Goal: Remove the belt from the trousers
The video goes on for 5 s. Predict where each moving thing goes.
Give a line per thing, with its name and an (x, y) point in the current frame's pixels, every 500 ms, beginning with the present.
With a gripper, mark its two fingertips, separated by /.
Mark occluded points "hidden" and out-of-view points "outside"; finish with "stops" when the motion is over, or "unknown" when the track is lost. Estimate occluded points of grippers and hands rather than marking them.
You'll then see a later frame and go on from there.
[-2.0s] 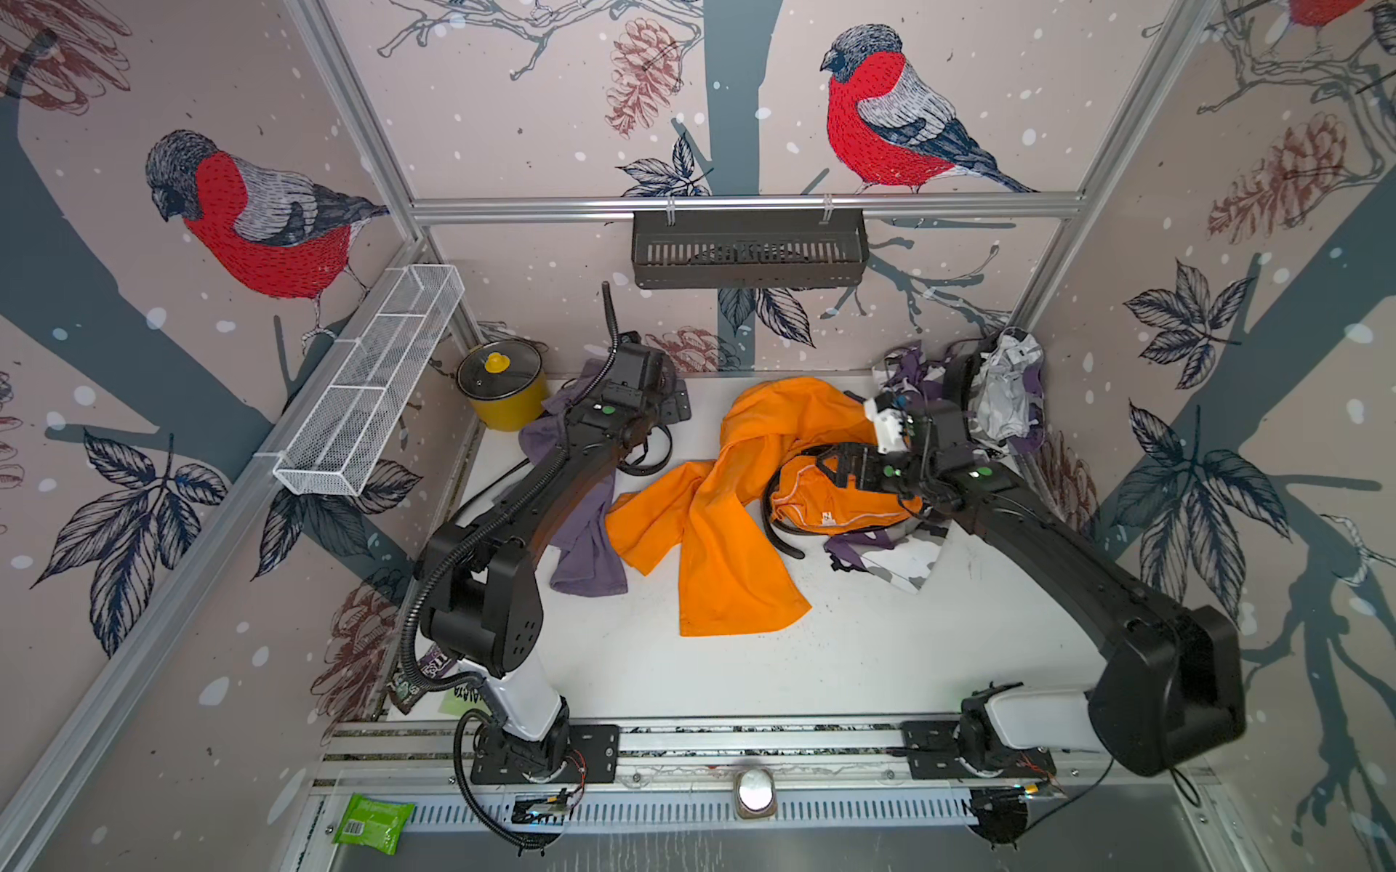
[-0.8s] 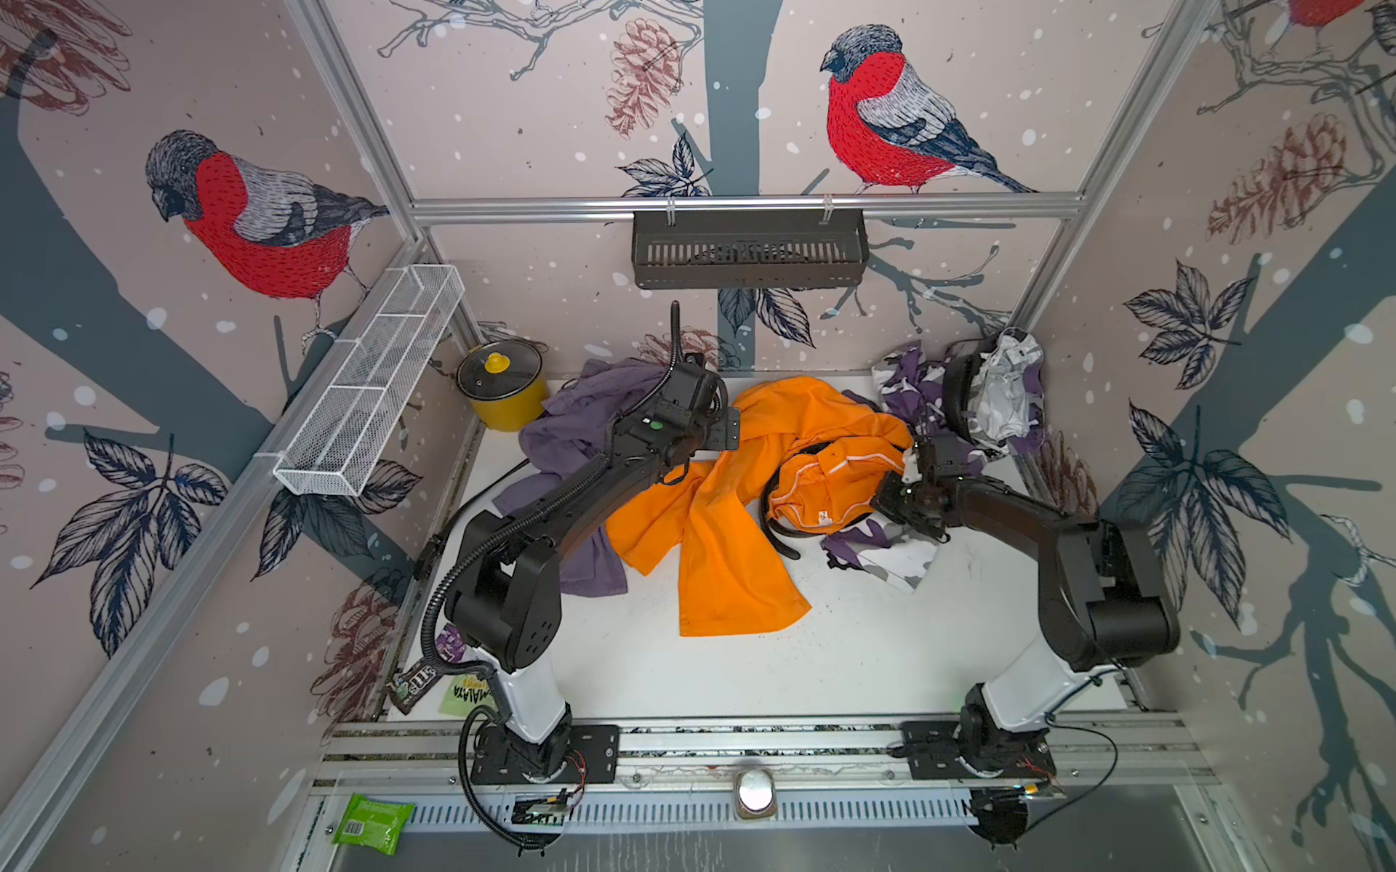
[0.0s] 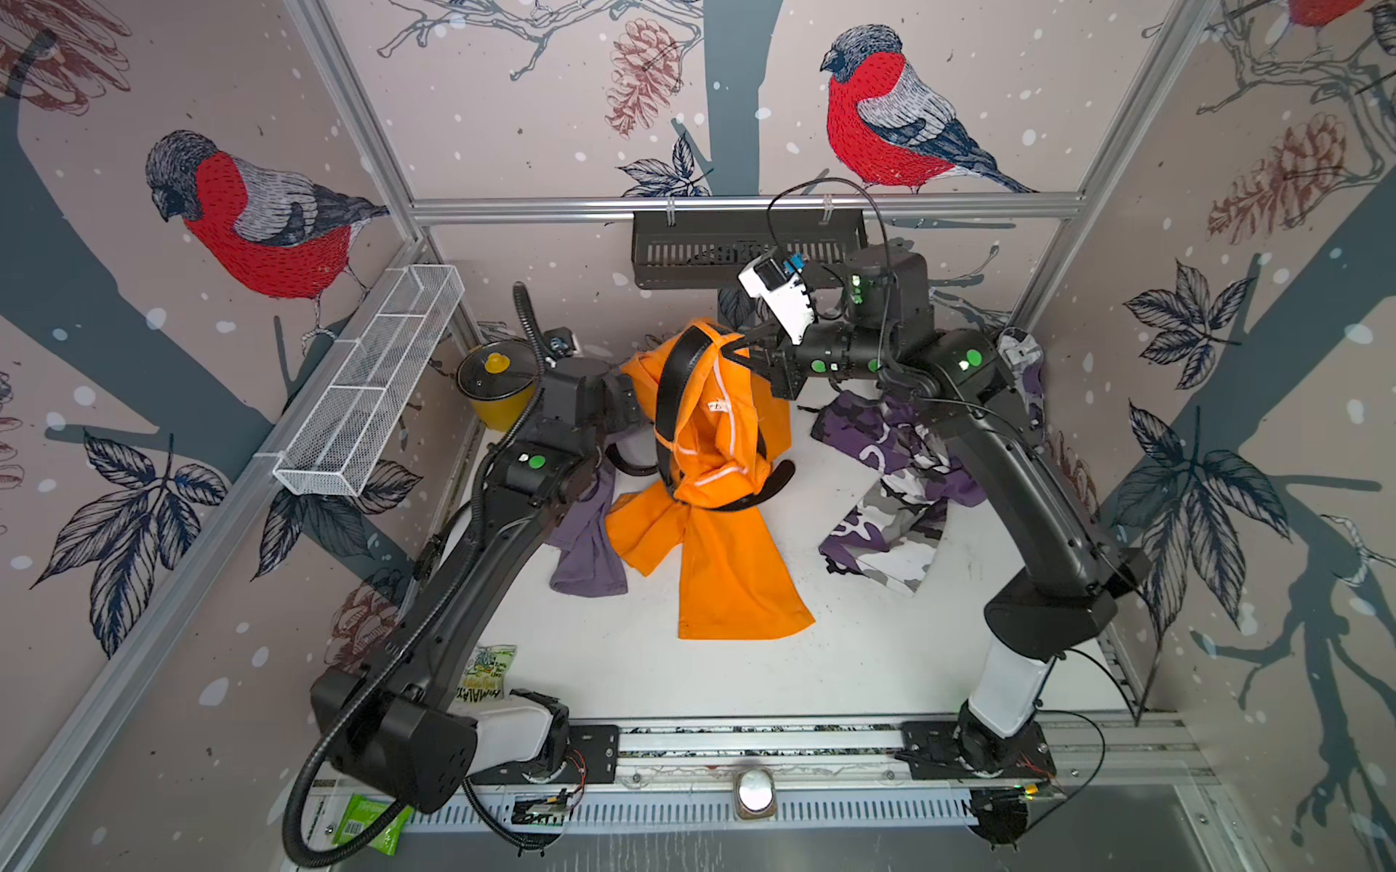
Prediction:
orange trousers: (709, 480) (707, 510) (707, 519) (707, 519) (707, 521) (710, 526) (713, 531) (715, 534) (715, 534) (715, 534) (736, 529)
black belt: (707, 425) (703, 509) (718, 525) (718, 525) (721, 519) (730, 503) (753, 504) (783, 535) (780, 537) (779, 532) (813, 500)
left gripper: (635, 408)/(624, 421) (602, 417)/(591, 430) (601, 433)/(590, 446) (592, 450)/(582, 460) (591, 450)/(583, 463) (574, 424)/(574, 445) (566, 409)/(571, 435) (593, 426)/(597, 451) (607, 431)/(611, 457) (614, 433)/(618, 459) (680, 431)/(673, 469)
right gripper: (729, 342)/(731, 355) (736, 403)/(742, 416) (716, 486)/(726, 501) (683, 564)/(698, 582) (696, 540)/(711, 559) (719, 507)/(731, 523) (758, 487)/(769, 504) (778, 518)/(792, 537) (754, 548)/(771, 568) (757, 562)/(775, 585) (797, 510)/(812, 530)

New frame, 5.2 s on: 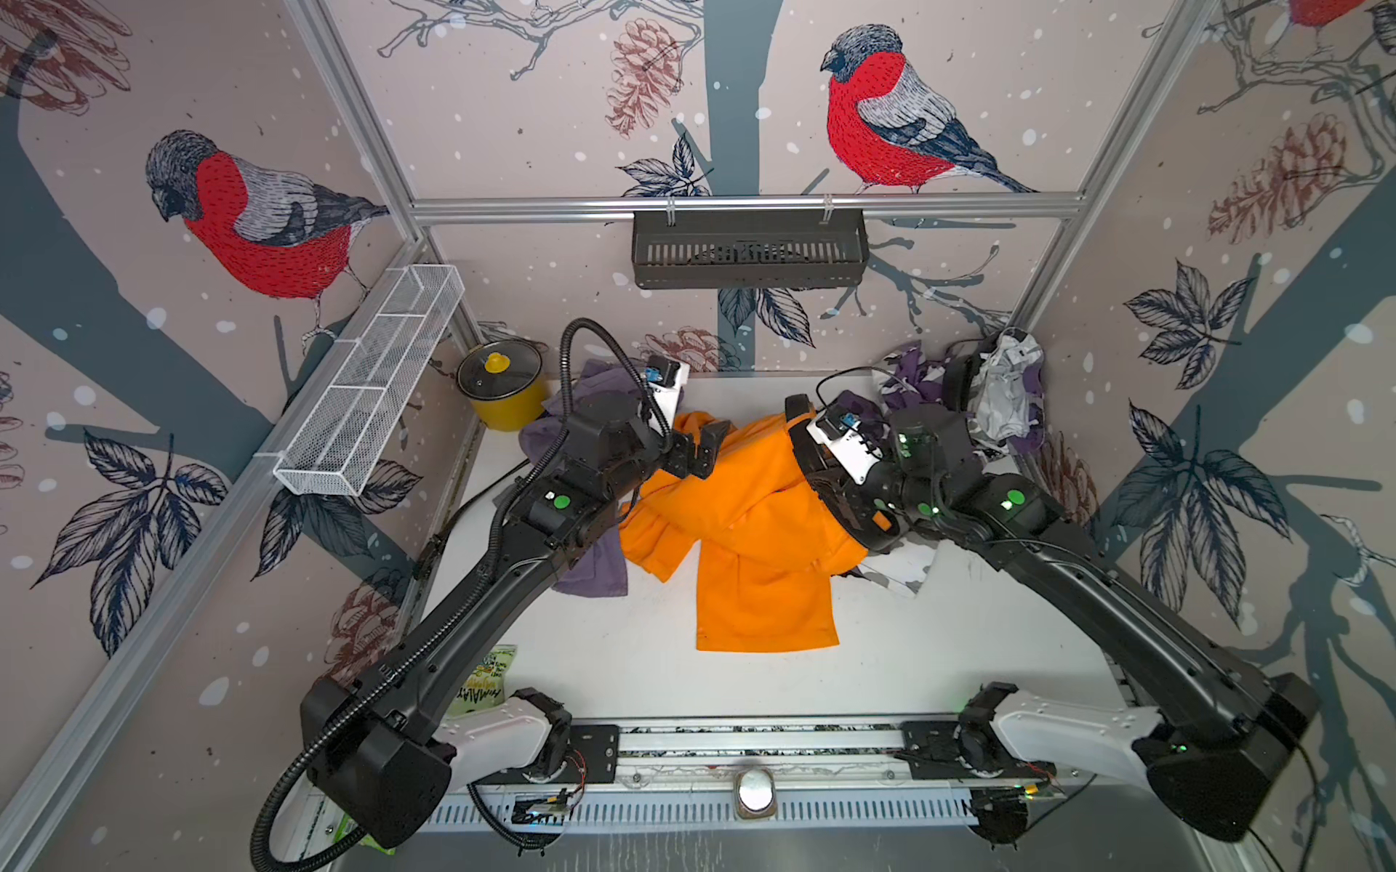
black belt: (835, 480) (837, 501) (778, 508) (751, 510) (752, 506) (757, 501) (755, 512) (757, 501) (770, 493) (786, 511) (790, 518)
left gripper: (722, 429)/(707, 475) (771, 464)/(745, 501) (722, 469)/(709, 504) (702, 476)/(695, 511) (703, 474)/(698, 508) (707, 469)/(702, 504) (700, 469)/(696, 504) (702, 453)/(700, 490) (702, 453)/(700, 490) (704, 459)/(695, 501) (725, 488)/(706, 526)
right gripper: (820, 475)/(833, 493) (820, 493)/(835, 509) (824, 494)/(839, 518) (774, 535)/(796, 557) (752, 552)/(774, 573) (742, 560)/(759, 580) (807, 521)/(824, 543) (755, 567)/(781, 599) (772, 525)/(790, 547) (785, 522)/(799, 538) (789, 521)/(802, 536)

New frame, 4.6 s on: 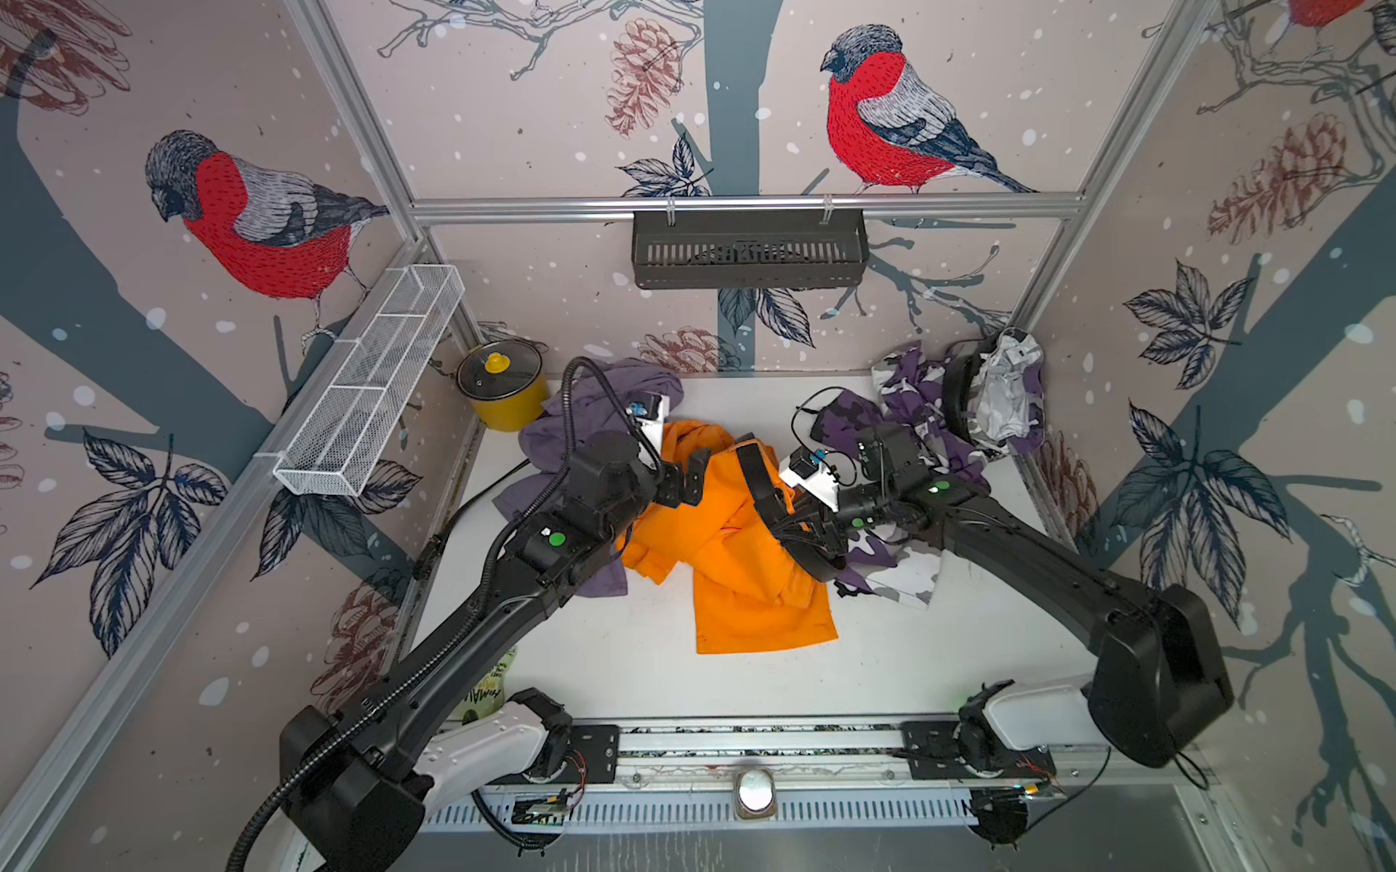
black belt: (790, 514) (790, 519) (790, 521) (794, 528) (790, 541) (793, 538) (796, 535) (785, 502) (773, 505) (765, 502) (758, 497)
left gripper: (705, 460)/(694, 504) (731, 495)/(709, 532) (748, 504)/(726, 536) (768, 501)/(744, 536) (770, 514)/(748, 543) (771, 510)/(750, 535) (772, 505)/(752, 527) (758, 468)/(745, 487) (733, 472)/(722, 490) (717, 478)/(707, 496) (702, 485)/(694, 502)
right gripper: (787, 521)/(800, 536) (790, 521)/(803, 536) (790, 521)/(803, 536) (787, 525)/(800, 541) (783, 536)/(796, 552) (786, 530)/(799, 546) (789, 524)/(802, 540) (779, 526)/(804, 551) (766, 515)/(786, 537) (755, 505)/(775, 524) (745, 495)/(765, 511)

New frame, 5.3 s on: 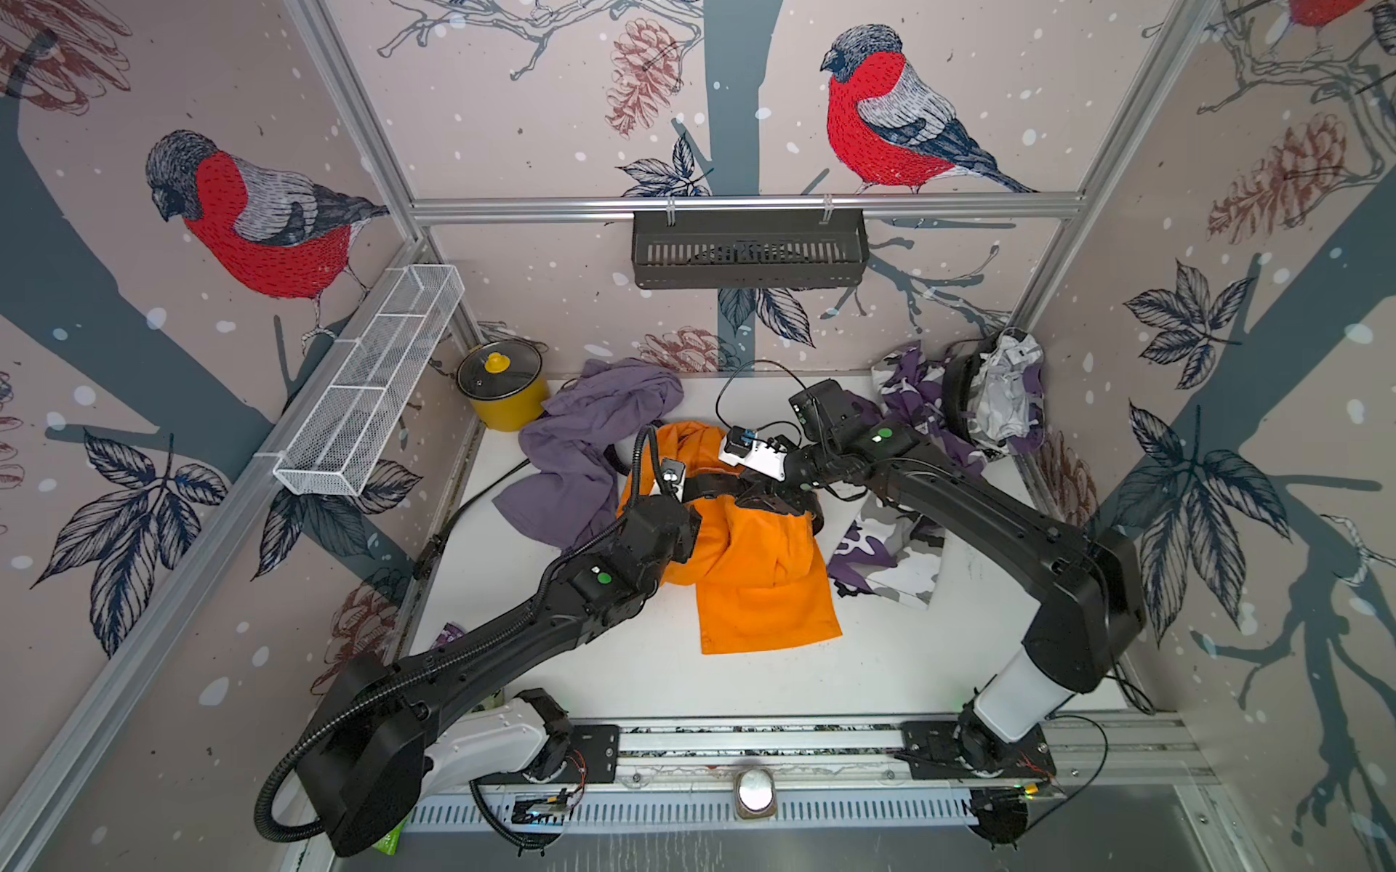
black belt: (755, 495) (754, 492) (755, 490) (756, 493) (754, 503) (753, 506) (753, 506) (753, 497) (747, 481) (726, 480) (720, 470)
left gripper: (694, 488)/(687, 506) (692, 488)/(683, 509) (701, 488)/(690, 512) (707, 488)/(696, 512) (711, 490)/(700, 512) (711, 490)/(700, 512) (711, 490)/(700, 512) (703, 484)/(694, 506) (683, 472)/(679, 494) (646, 467)/(645, 489) (636, 462)/(636, 491)
right gripper: (739, 490)/(759, 504) (741, 490)/(761, 504) (744, 490)/(763, 504) (742, 502)/(768, 518) (734, 522)/(771, 544) (719, 507)/(751, 537) (719, 503)/(749, 534) (742, 501)/(771, 527) (774, 500)/(798, 518) (787, 504)/(810, 521) (790, 500)/(812, 517)

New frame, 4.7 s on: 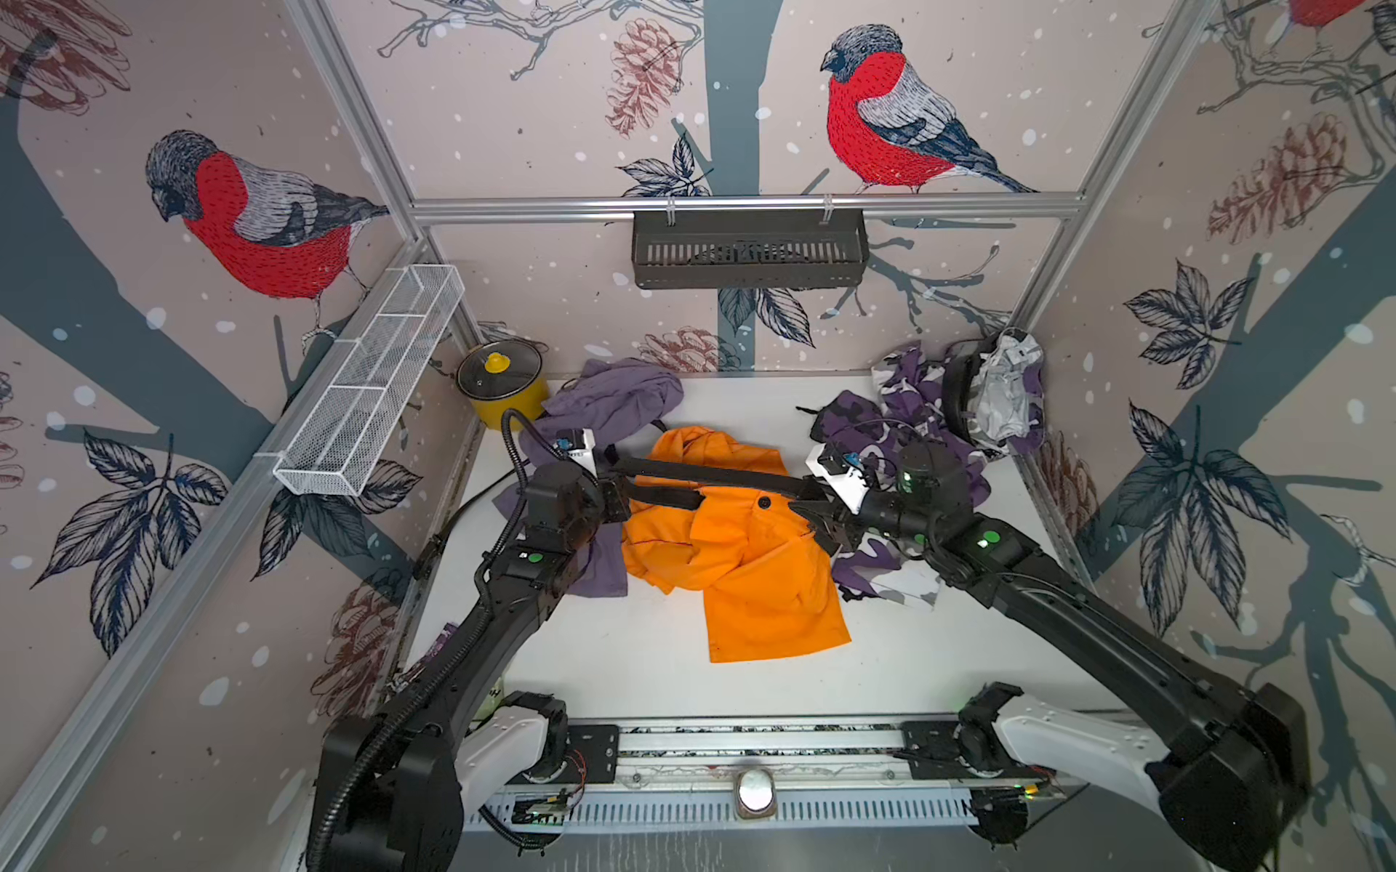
black belt: (715, 482) (724, 460) (733, 462) (729, 458) (726, 462) (689, 462) (733, 432) (769, 463) (804, 468) stops
left gripper: (624, 467)/(624, 488) (646, 458)/(646, 493) (733, 495)/(709, 536) (770, 484)/(753, 517) (761, 477)/(744, 506) (663, 427)/(659, 449) (670, 423)/(663, 445) (785, 504)/(754, 542) (797, 520)/(765, 553) (792, 506)/(763, 545) (791, 469)/(774, 504)
right gripper: (794, 506)/(816, 523) (787, 495)/(809, 512) (785, 495)/(807, 512) (785, 495)/(807, 512) (785, 495)/(807, 512) (794, 497)/(816, 514) (803, 447)/(822, 462) (792, 417)/(811, 436) (791, 405)/(808, 425) (779, 403)/(797, 422) (753, 412)/(773, 432)

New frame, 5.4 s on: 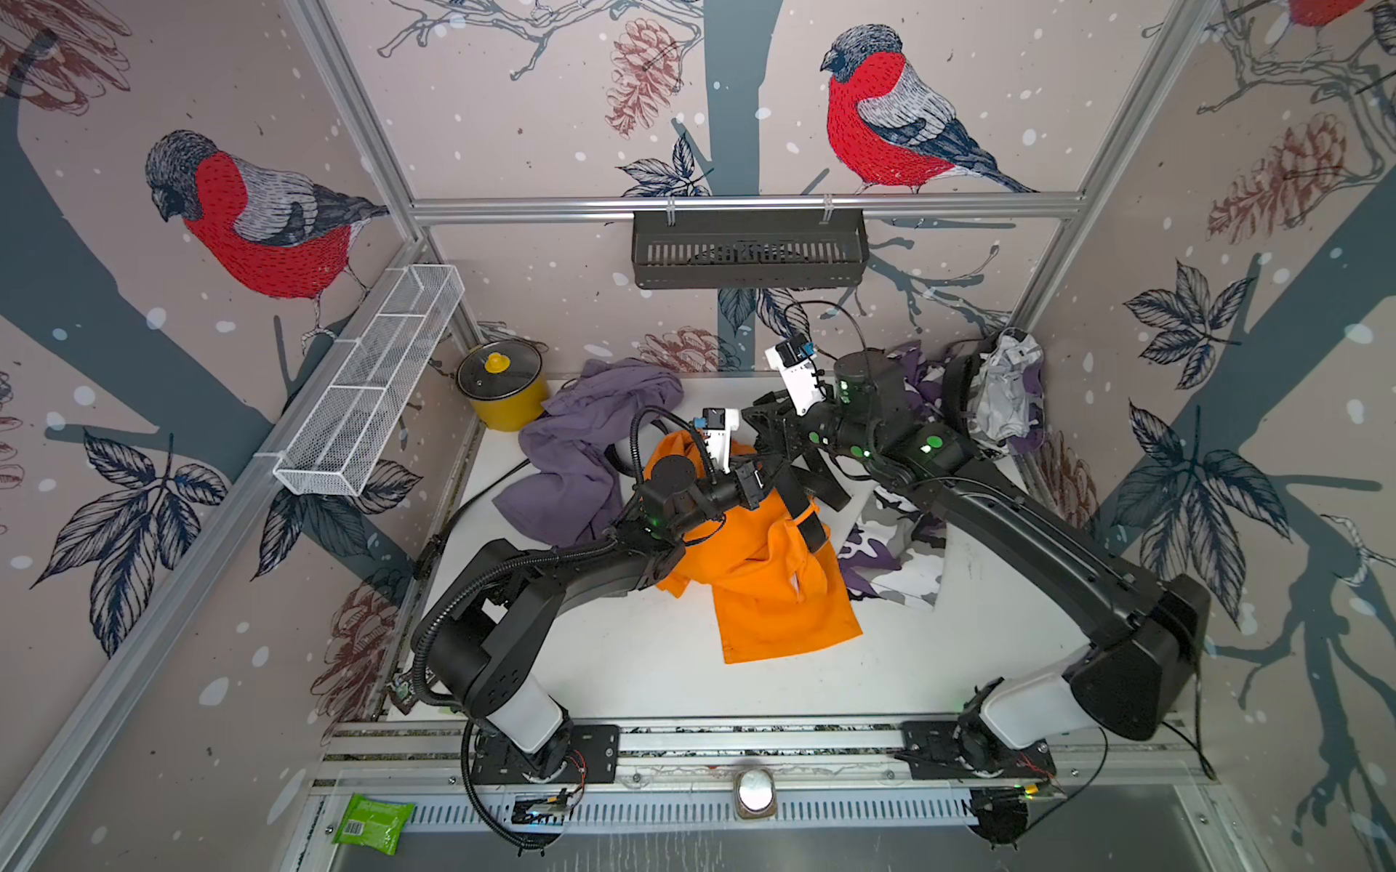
black belt: (794, 473) (746, 475) (715, 519) (714, 520) (716, 504) (728, 419) (737, 412) (715, 416) (709, 429) (700, 429) (689, 410)
left gripper: (781, 460)/(766, 488) (715, 456)/(702, 475) (674, 499)/(665, 521) (673, 502)/(665, 522) (670, 486)/(663, 506) (660, 399)/(651, 419) (641, 388)/(633, 405) (602, 395)/(596, 412) (578, 412)/(572, 429) (556, 412)/(550, 429) (534, 386)/(528, 405)
right gripper: (748, 412)/(768, 434) (844, 449)/(857, 480) (777, 538)/(803, 560) (770, 541)/(790, 562) (777, 524)/(794, 543) (837, 429)/(848, 448) (881, 412)/(888, 429) (888, 421)/(894, 438) (894, 432)/(899, 447) (899, 429)/(903, 445) (925, 423)/(929, 438)

